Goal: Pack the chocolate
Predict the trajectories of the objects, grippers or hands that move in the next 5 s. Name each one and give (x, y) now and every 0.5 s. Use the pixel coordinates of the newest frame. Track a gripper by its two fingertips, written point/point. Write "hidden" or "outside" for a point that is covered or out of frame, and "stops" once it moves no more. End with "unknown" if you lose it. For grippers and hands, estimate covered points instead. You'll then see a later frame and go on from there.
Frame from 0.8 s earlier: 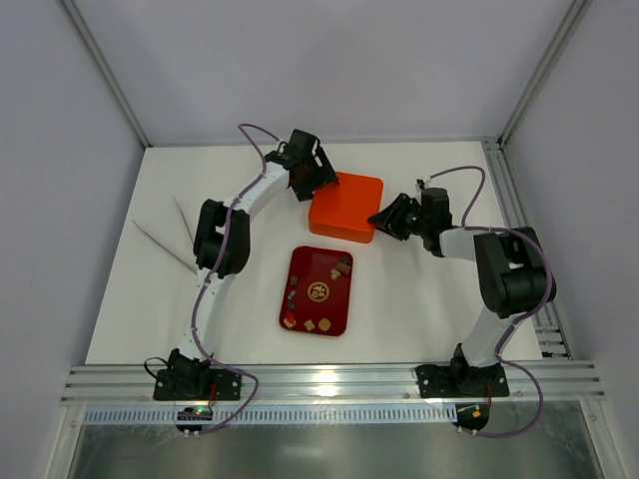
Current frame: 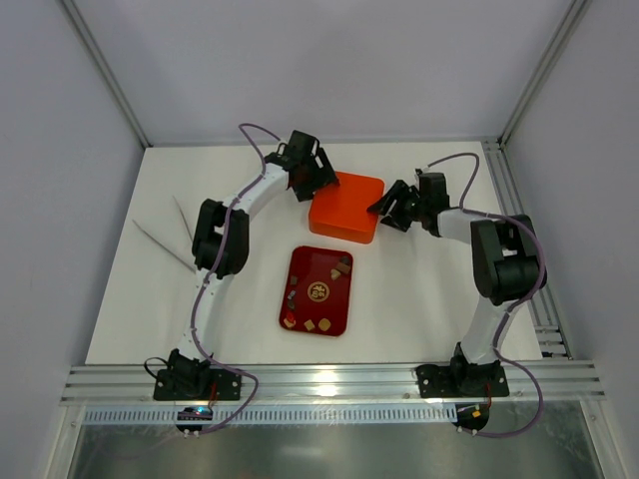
orange box with lid: (346, 208) (349, 209) (349, 210) (350, 210) (349, 211) (344, 213) (339, 215) stops
robot's left gripper: (317, 198)/(338, 186) (319, 200)/(340, 189) (320, 200)/(342, 190) (320, 201)/(342, 191) (320, 202)/(343, 192) (312, 206)/(336, 196) (308, 205)/(332, 196) stops
robot's right gripper: (370, 209)/(382, 219) (375, 183)/(386, 195) (378, 182)/(386, 189) (379, 180)/(385, 184) (380, 179)/(384, 182) (374, 188)/(380, 192) (364, 195)/(376, 202) (362, 194)/(373, 201) (361, 192)/(371, 198) (360, 191)/(372, 198) (356, 189)/(376, 197)

